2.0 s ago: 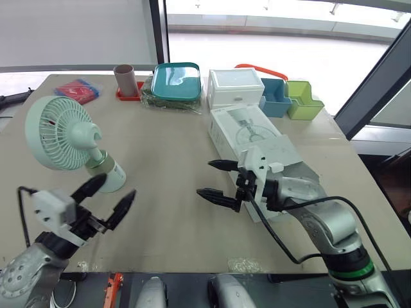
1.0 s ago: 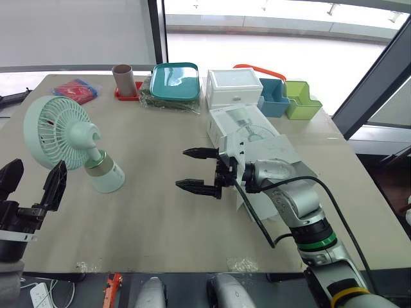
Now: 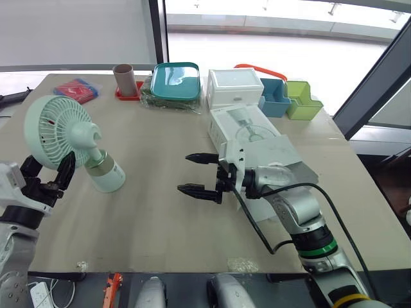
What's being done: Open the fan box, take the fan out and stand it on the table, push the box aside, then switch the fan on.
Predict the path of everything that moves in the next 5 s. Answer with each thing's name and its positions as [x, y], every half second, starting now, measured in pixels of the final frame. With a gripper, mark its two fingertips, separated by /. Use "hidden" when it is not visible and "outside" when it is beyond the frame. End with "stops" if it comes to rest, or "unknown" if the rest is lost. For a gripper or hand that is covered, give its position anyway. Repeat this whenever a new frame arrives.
mint green desk fan: [75, 143] [78, 141] [101, 129] [133, 124] [144, 126] [147, 124] [148, 123] [149, 124] stops
left gripper: [40, 152]/[73, 152] [49, 150]/[74, 149] [71, 139]/[96, 139] [107, 133]/[129, 133] [119, 134]/[141, 135] [122, 131]/[144, 133] [123, 130]/[146, 132] [124, 131]/[147, 133] [124, 132]/[147, 134] [123, 133]/[150, 137] [114, 130]/[146, 141]
right gripper: [186, 157]/[177, 187] [187, 157]/[178, 187] [189, 148]/[177, 176] [180, 133]/[165, 158] [172, 126]/[156, 151] [169, 127]/[156, 147] [166, 130]/[154, 146] [165, 132]/[156, 143] [164, 133]/[158, 141] stops

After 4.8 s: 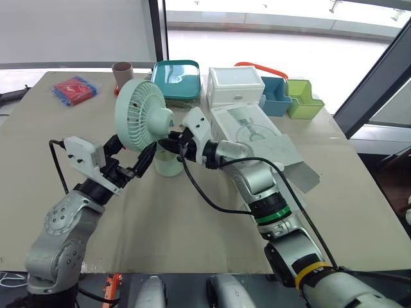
mint green desk fan: [149, 125] [155, 126] [174, 123] [190, 121] [193, 125] [184, 142] [177, 157] [177, 161] [178, 162] [177, 163] [175, 165]
left gripper: [123, 133]/[156, 142] [99, 125]/[132, 138] [93, 135]/[118, 149] [99, 144]/[117, 160] [113, 153]/[130, 171] [116, 161]/[131, 181] [116, 164]/[131, 184] [123, 166]/[135, 182] [138, 172]/[143, 178] [160, 183]/[160, 185] [168, 188]/[169, 190]
right gripper: [163, 133]/[158, 141] [169, 133]/[164, 141] [187, 132]/[182, 140] [202, 133]/[196, 140] [203, 140]/[198, 148] [197, 155]/[193, 164] [190, 167]/[186, 175] [189, 170]/[185, 178] [189, 171]/[185, 179] stops

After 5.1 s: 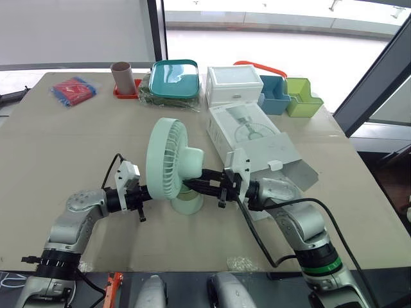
left gripper: [169, 189]/[170, 191] [170, 189]/[170, 192] [170, 189]/[171, 192] [171, 189]/[171, 192] [171, 189]/[171, 192] [171, 188]/[171, 191] [166, 185]/[167, 187] [151, 180]/[153, 185] [138, 176]/[147, 192] [140, 170]/[153, 195] [140, 160]/[154, 185]
right gripper: [187, 173]/[183, 182] [187, 173]/[183, 182] [187, 173]/[183, 182] [187, 173]/[183, 182] [187, 173]/[183, 182] [187, 173]/[183, 181] [186, 172]/[182, 180] [187, 171]/[184, 179] [191, 165]/[186, 182] [210, 156]/[200, 185] [245, 148]/[232, 178]

